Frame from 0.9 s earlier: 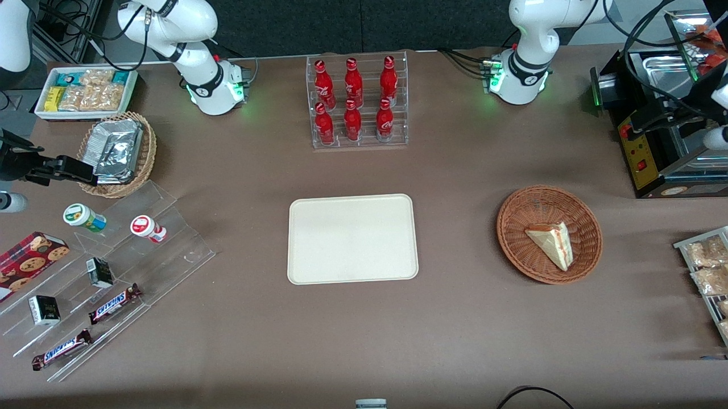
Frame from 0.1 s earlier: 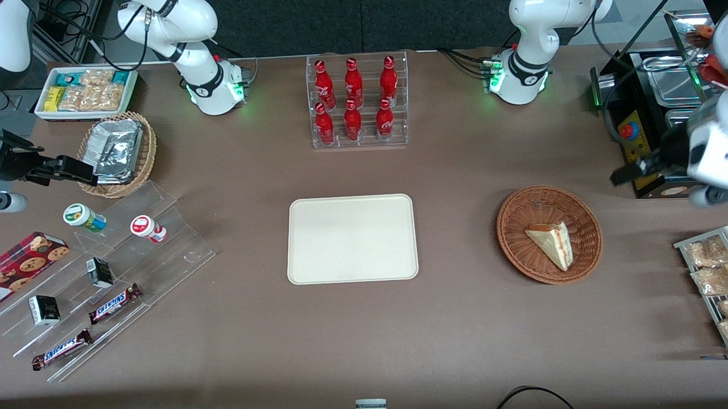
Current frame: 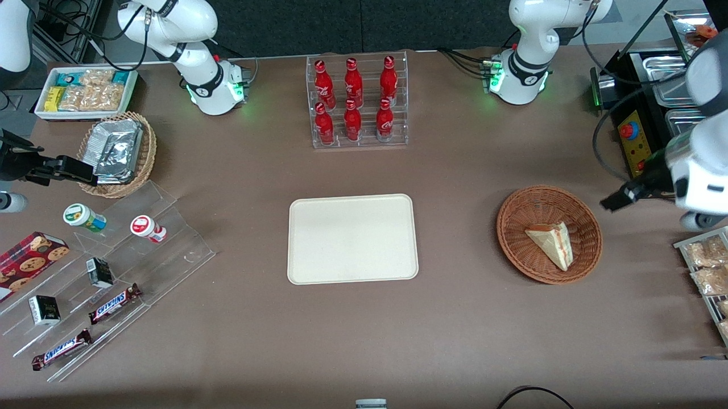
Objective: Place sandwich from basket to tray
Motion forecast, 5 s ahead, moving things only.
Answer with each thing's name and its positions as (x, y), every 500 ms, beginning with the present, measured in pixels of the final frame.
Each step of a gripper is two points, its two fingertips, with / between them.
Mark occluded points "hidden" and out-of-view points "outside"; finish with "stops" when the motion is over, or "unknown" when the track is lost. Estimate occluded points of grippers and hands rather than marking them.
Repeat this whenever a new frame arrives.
triangular sandwich: (553, 244) (553, 244) (553, 244) (553, 244) (553, 244) (535, 241) (515, 238) (452, 237) (396, 241) (382, 243) (379, 242)
gripper: (606, 203)/(638, 181) (580, 244)/(597, 216) (557, 243)/(572, 218) (551, 241)/(566, 217) (545, 243)/(559, 220) (547, 236)/(553, 229) (530, 224)/(534, 220) (435, 214)/(440, 211) (382, 218)/(387, 216) (374, 226)/(379, 224) (370, 226)/(381, 223)

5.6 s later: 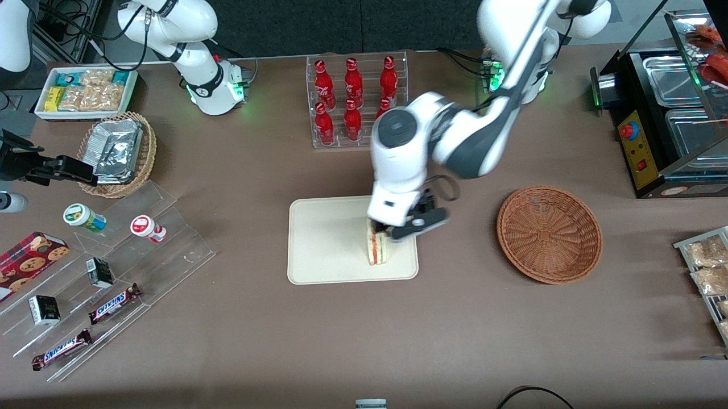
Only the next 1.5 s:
gripper: (386, 234)/(419, 220) (496, 205)/(535, 187) (585, 171)/(631, 161) (610, 132)/(656, 131)

